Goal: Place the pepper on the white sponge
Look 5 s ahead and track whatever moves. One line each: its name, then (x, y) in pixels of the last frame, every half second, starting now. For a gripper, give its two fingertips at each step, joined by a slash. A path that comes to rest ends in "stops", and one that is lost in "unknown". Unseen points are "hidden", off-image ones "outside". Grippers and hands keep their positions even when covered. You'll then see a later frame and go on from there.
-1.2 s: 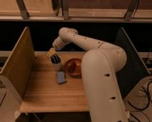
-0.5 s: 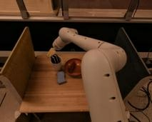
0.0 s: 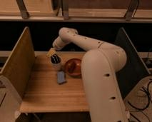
robot's right gripper: (48, 57)/(55, 47) (48, 57)/(55, 47) (57, 55)/(67, 46) (65, 62)/(77, 55) (66, 64)/(77, 57) (68, 61)/(81, 59) (72, 61)/(85, 62) (69, 63)/(82, 64) (68, 65)/(81, 67) (67, 69)/(80, 70) (70, 69)/(76, 69)

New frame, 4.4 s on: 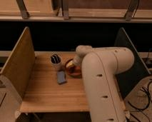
dark red pepper: (72, 67) (72, 67) (73, 67) (73, 63) (72, 61) (68, 67) (66, 70) (63, 73) (59, 75) (59, 75) (59, 74)
robot's right gripper: (67, 68)/(80, 70) (70, 69)/(77, 70) (73, 68)/(74, 69) (74, 65)/(74, 65) (72, 62)/(73, 63) (69, 70)/(69, 70) (67, 72)/(68, 72) (63, 75)/(64, 75) (59, 77)/(60, 77) (56, 77)/(64, 76) (54, 76)/(67, 75)

